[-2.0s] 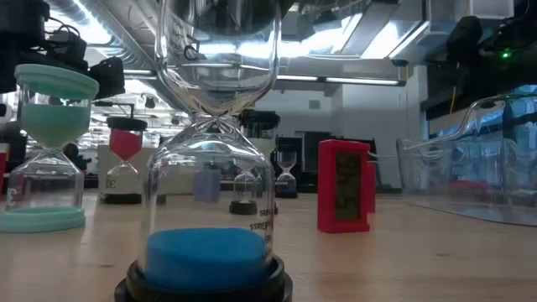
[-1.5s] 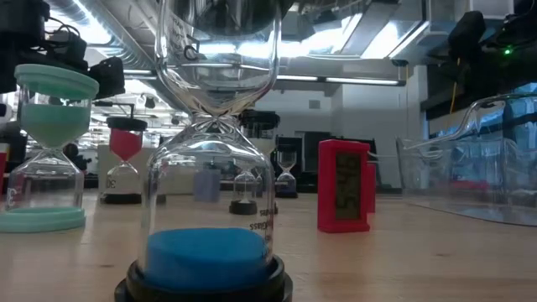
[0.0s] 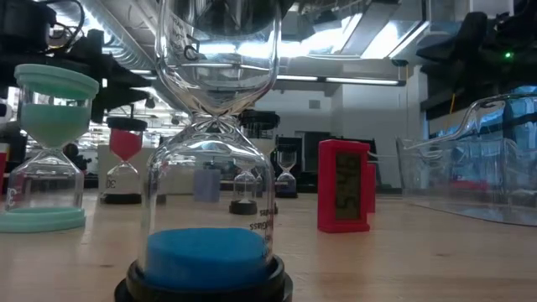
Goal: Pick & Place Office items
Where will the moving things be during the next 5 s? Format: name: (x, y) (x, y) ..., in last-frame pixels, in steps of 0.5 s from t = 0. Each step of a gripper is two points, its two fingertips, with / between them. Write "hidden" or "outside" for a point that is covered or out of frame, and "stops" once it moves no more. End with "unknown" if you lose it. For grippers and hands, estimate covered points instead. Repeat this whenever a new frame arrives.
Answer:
small hourglass with dark caps: (286, 171) (286, 171) (286, 171) (286, 171) (286, 171) (286, 171) (286, 171) (286, 171) (286, 171) (286, 171) (287, 154)
robot's left gripper: (150, 94)/(151, 84) (149, 44)/(145, 35) (149, 46)/(147, 38) (149, 49)/(148, 41) (150, 53)/(148, 44) (150, 56)/(150, 48) (151, 60)/(150, 54) (151, 60)/(151, 54) (151, 62)/(151, 55) (151, 70)/(152, 64) (151, 70)/(152, 65)
robot's right gripper: (416, 53)/(420, 69) (411, 63)/(417, 79) (384, 59)/(392, 77) (347, 49)/(354, 66) (324, 45)/(323, 69) (289, 81)/(290, 96) (284, 127)/(284, 128) (282, 137)/(287, 139) (277, 142)/(285, 147) (273, 151)/(281, 155) (274, 151)/(282, 156)

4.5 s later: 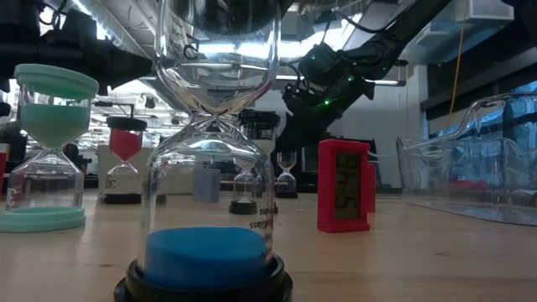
small hourglass with dark caps: (286, 171) (287, 154) (288, 137) (289, 120) (352, 118) (384, 156) (396, 172) stops
robot's right gripper: (273, 151)/(281, 155) (274, 151)/(282, 156) (275, 151)/(281, 155) (280, 100)/(286, 106) (339, 104)/(348, 106) (374, 144)/(386, 144) (382, 157)/(396, 156) (382, 157)/(397, 156) (373, 142)/(393, 141) (351, 92)/(345, 106) (363, 90)/(340, 101)

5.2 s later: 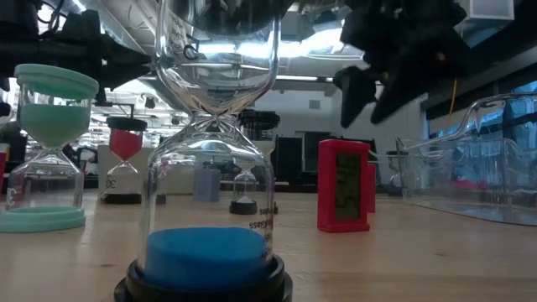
red box: (359, 187) (359, 187) (359, 187) (360, 187) (362, 187) (365, 180) (356, 127) (403, 83) (441, 131) (478, 179) (475, 184)
robot's right gripper: (371, 123)/(343, 126) (386, 150)/(344, 145) (388, 173)/(344, 164) (379, 177)/(339, 169) (374, 176)/(348, 171) (367, 175)/(351, 172) (356, 113)/(346, 114) (400, 73)/(397, 76) (461, 139)/(461, 139) (468, 166)/(470, 165) (463, 170)/(466, 168)

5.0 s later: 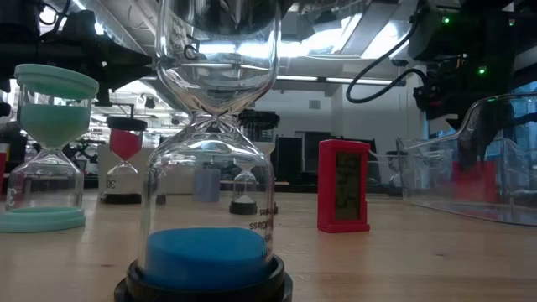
red digital clock: (343, 186) (343, 186) (343, 186) (343, 186) (343, 186) (343, 186) (343, 186) (346, 186) (352, 170) (331, 93) hidden
robot's left gripper: (151, 70)/(152, 61) (151, 70)/(152, 61) (151, 70)/(152, 61) (151, 70)/(152, 61) (152, 68)/(151, 58) (152, 73)/(151, 64) (152, 74)/(151, 64) (152, 74)/(151, 64) (152, 74)/(151, 64) (132, 1)/outside (146, 15)/outside
robot's right gripper: (463, 170)/(466, 168) (461, 166)/(466, 164) (400, 74)/(402, 86) (357, 32)/(344, 58) (369, 97)/(335, 123) (359, 133)/(326, 155) (347, 143)/(330, 154) (339, 145)/(329, 153) (345, 145)/(338, 150) (327, 51)/(323, 58) outside

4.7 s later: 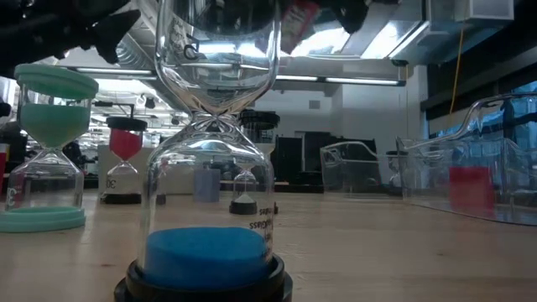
robot's left gripper: (139, 12)/outside (160, 31)/(149, 11) (188, 32)/(183, 11) (226, 3)/outside outside outside outside (215, 79)/(218, 78) (183, 142)/(186, 141) (160, 162)/(163, 162) (159, 162)/(162, 162)
robot's right gripper: outside/(298, 5) outside outside outside outside outside outside outside/(306, 10) outside/(311, 20) stops

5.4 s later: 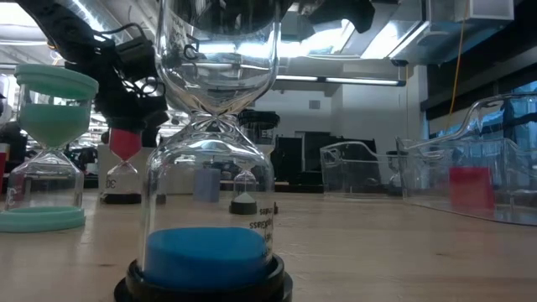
black-capped hourglass with white sand: (259, 162) (259, 162) (259, 162) (259, 162) (259, 162) (259, 162) (262, 155) (264, 147) (266, 140) (330, 86) (362, 121)
robot's left gripper: (155, 164)/(160, 164) (179, 123)/(187, 118) (196, 89)/(198, 77) (202, 66)/(200, 51) (201, 64)/(199, 49) (201, 64)/(199, 50) (200, 66)/(198, 52) (198, 70)/(195, 56) (198, 70)/(195, 56) (197, 71)/(195, 57) (193, 78)/(190, 66)
robot's right gripper: outside/(311, 21) outside/(315, 28) (309, 30)/(311, 59) (263, 43)/(262, 80) (244, 81)/(248, 99) (242, 92)/(250, 110) (241, 122)/(251, 135) (246, 128)/(254, 138) (255, 100)/(262, 114) (320, 70)/(329, 75) (351, 121)/(364, 120)

